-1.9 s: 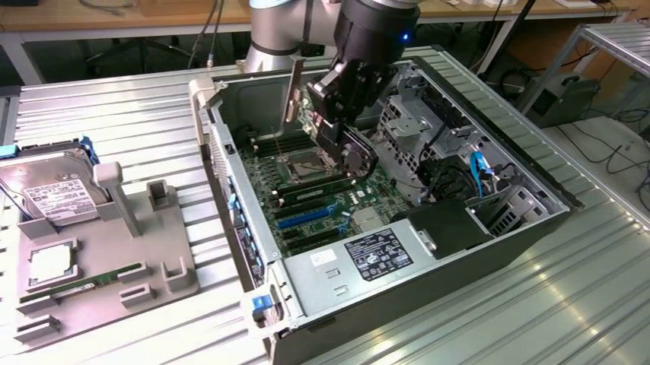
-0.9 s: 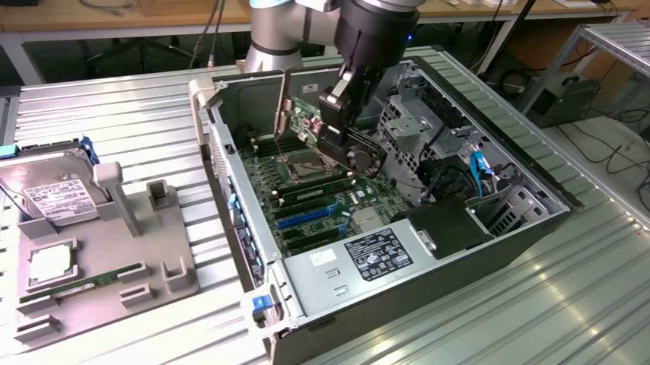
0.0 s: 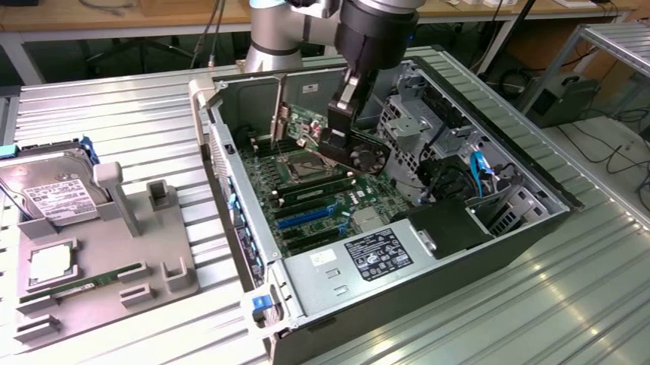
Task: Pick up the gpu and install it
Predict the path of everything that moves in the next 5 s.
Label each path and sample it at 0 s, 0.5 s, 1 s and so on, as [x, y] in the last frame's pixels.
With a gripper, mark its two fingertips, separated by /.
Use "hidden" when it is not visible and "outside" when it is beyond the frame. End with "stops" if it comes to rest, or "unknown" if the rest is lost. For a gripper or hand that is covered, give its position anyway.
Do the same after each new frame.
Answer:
graphics card: [330, 137] [329, 138] [329, 139] [328, 140] [327, 140] [326, 141] [325, 143] [325, 146] [325, 148] [325, 152] [324, 155]
gripper: [342, 139]/[338, 146] [342, 139]/[339, 147] [341, 140]/[339, 148] [340, 140]/[339, 148] [338, 137]/[338, 146] [337, 139]/[338, 147] [337, 140]/[339, 149] [336, 143]/[339, 151] [335, 146]/[339, 154] stops

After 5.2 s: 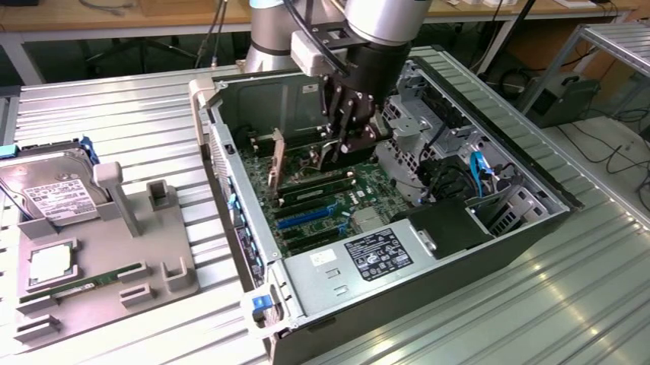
graphics card: [324, 156] [321, 162] [318, 169] [311, 176] [308, 180] [306, 184] [305, 188] [304, 192] [304, 196] [303, 200] [303, 204]
gripper: [332, 152]/[338, 161] [330, 159]/[336, 168] [327, 164]/[333, 172] [320, 169]/[326, 178] [317, 174]/[322, 182] [318, 177]/[323, 186] [316, 181]/[321, 190] [313, 185]/[318, 194] [313, 189]/[318, 198] stops

